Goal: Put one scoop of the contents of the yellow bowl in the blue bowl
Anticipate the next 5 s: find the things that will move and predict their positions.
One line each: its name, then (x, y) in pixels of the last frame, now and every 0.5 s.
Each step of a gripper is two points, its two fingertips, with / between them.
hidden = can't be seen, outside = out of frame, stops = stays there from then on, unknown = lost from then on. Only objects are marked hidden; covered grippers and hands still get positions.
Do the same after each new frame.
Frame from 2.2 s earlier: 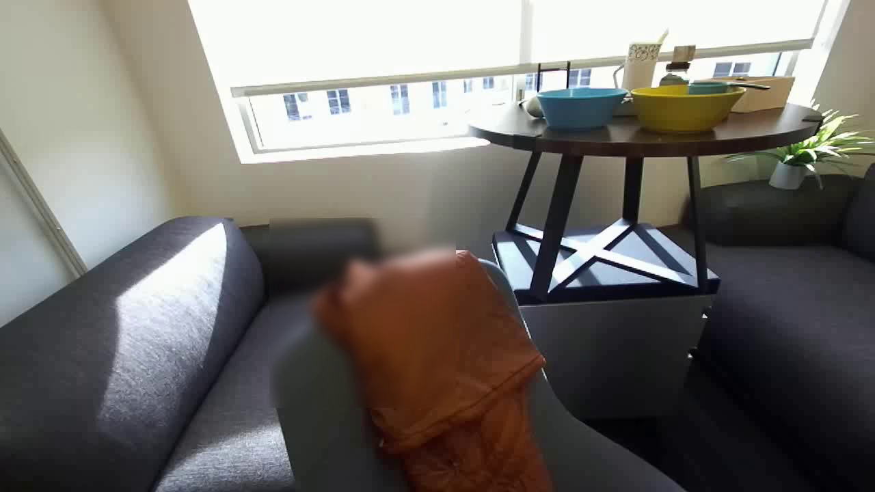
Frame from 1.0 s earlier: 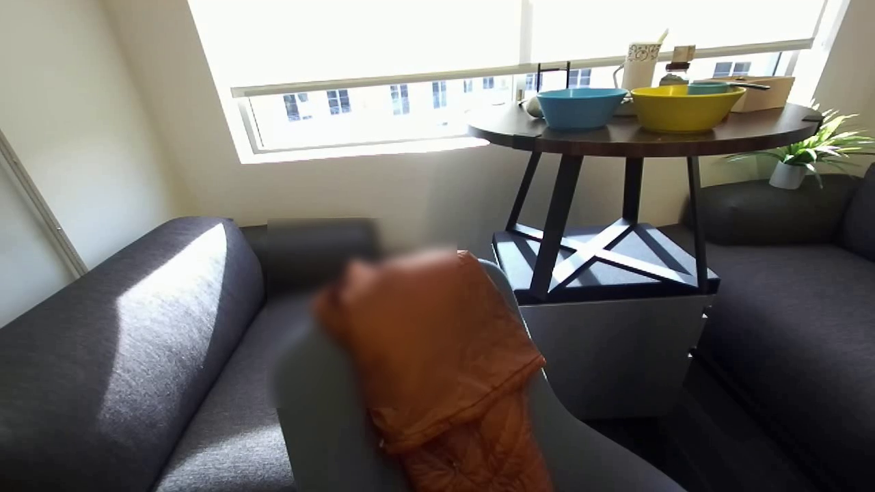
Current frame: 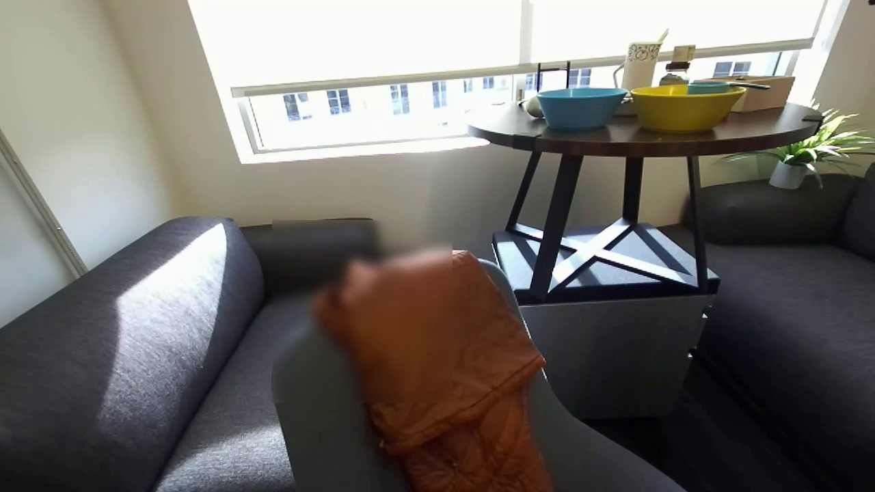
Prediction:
gripper: outside (819, 85)/(788, 46) (799, 95)/(768, 57) (766, 111)/(743, 70) (779, 105)/(764, 59) (764, 110)/(753, 65) (757, 109)/(746, 64) (756, 105)/(757, 54) (746, 98)/(758, 46) stops

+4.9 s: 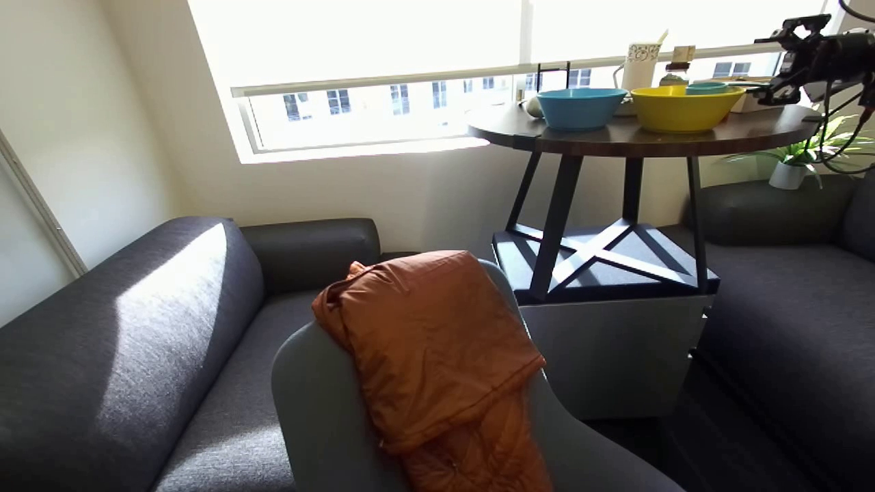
teal scoop: (719, 89) (718, 85) (718, 82) (724, 73) (759, 25) (728, 28) (697, 31) (721, 42) (762, 14) (760, 12) (758, 2)
gripper: (744, 94)/(755, 49) (745, 90)/(755, 51) (746, 77)/(748, 66) (750, 72)/(752, 67) (789, 19)/(792, 14) (753, 16)/(755, 11) (726, 16)/(726, 12) (752, 23)/(753, 20) outside outside outside

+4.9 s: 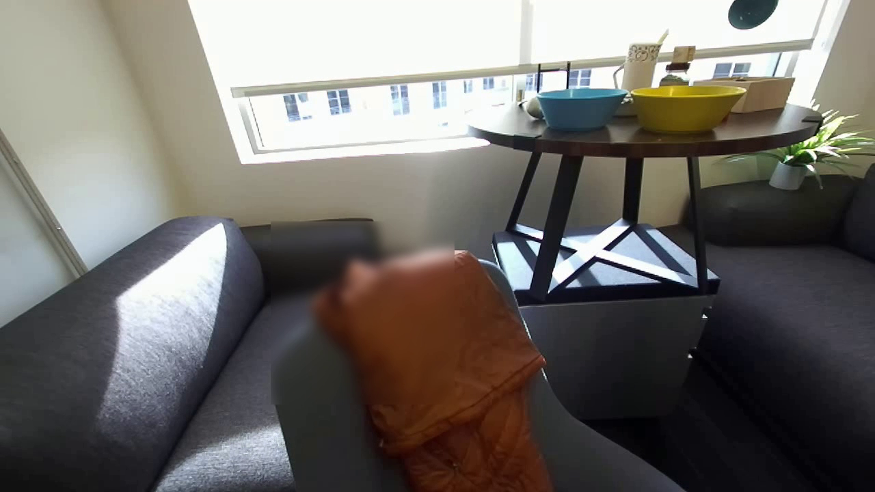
teal scoop: (762, 1) (732, 4) (722, 49) (718, 48) (694, 55) (700, 70) (707, 82) stops
gripper: outside outside (744, 19)/(745, 20) (738, 19)/(739, 20) (714, 28)/(715, 29) (713, 44)/(714, 46) (722, 64)/(723, 66) (727, 62)/(728, 63) (728, 60)/(728, 60) (726, 59)/(726, 59) (736, 65)/(736, 64)

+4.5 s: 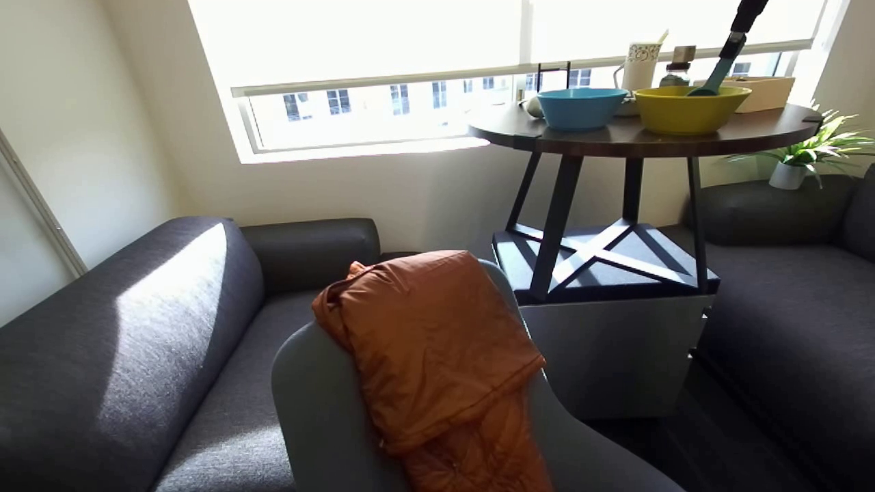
teal scoop: (712, 82) (714, 83) (715, 83) (723, 90) (726, 93) (728, 92) (717, 93) (714, 73) hidden hidden hidden
gripper: (727, 59)/(726, 59) (736, 64)/(735, 63) (738, 64)/(738, 63) (764, 77)/(763, 76) (767, 85)/(765, 82) (771, 89)/(769, 85) (755, 98)/(753, 93) (755, 72)/(754, 67) (758, 26)/(758, 20) outside outside

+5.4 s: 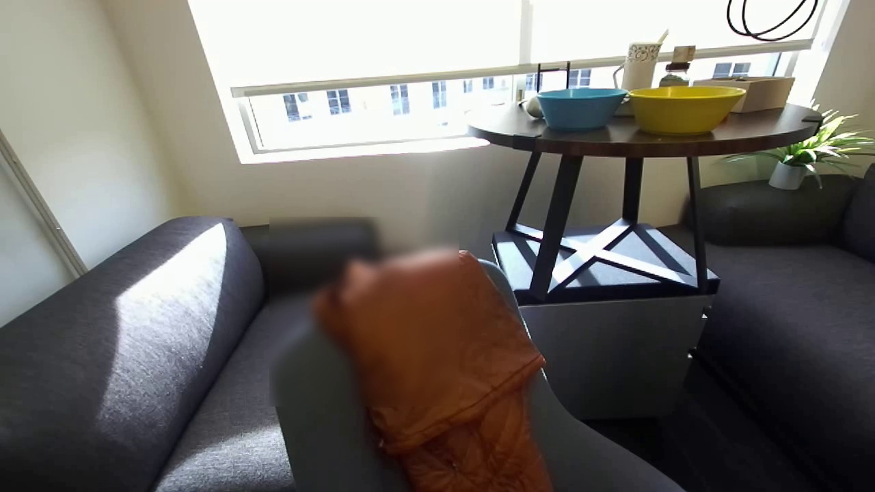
teal scoop: hidden hidden (634, 35) (628, 51) (626, 54) (624, 56) (622, 58) (618, 59) stops
gripper: outside outside (646, 42)/(644, 38) (646, 59)/(644, 56) (646, 70)/(644, 67) (645, 72)/(642, 70) (642, 72)/(639, 70) (640, 76)/(637, 74) (633, 79)/(630, 79) (632, 77)/(630, 78) (640, 77)/(637, 79)

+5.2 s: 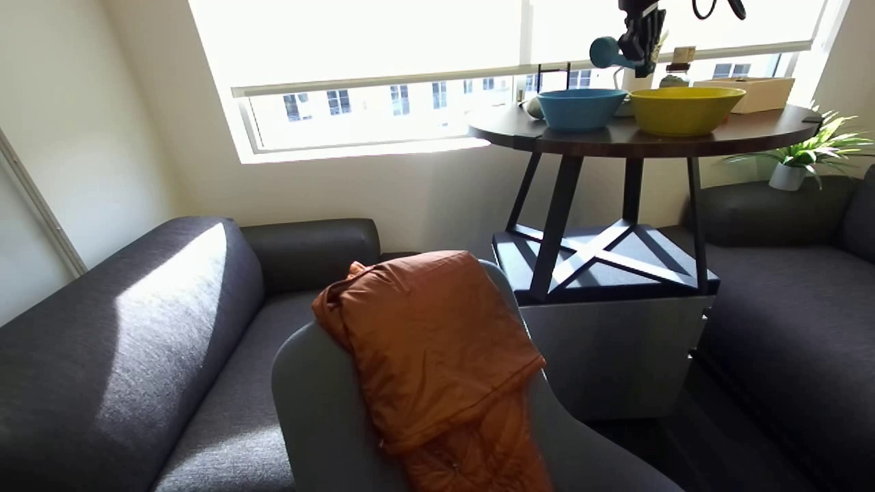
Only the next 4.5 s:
teal scoop: (615, 56) (615, 42) (660, 36) (707, 31) (755, 26) (752, 39) (749, 52) (736, 76) (730, 90) (726, 97)
gripper: (645, 73)/(643, 75) (645, 61)/(643, 63) (681, 66)/(681, 66) (789, 41)/(791, 40) (809, 39)/(812, 36) (834, 36)/(838, 31) (806, 58)/(808, 54) (790, 79)/(791, 75) (782, 93)/(782, 90) (781, 98)/(781, 79)

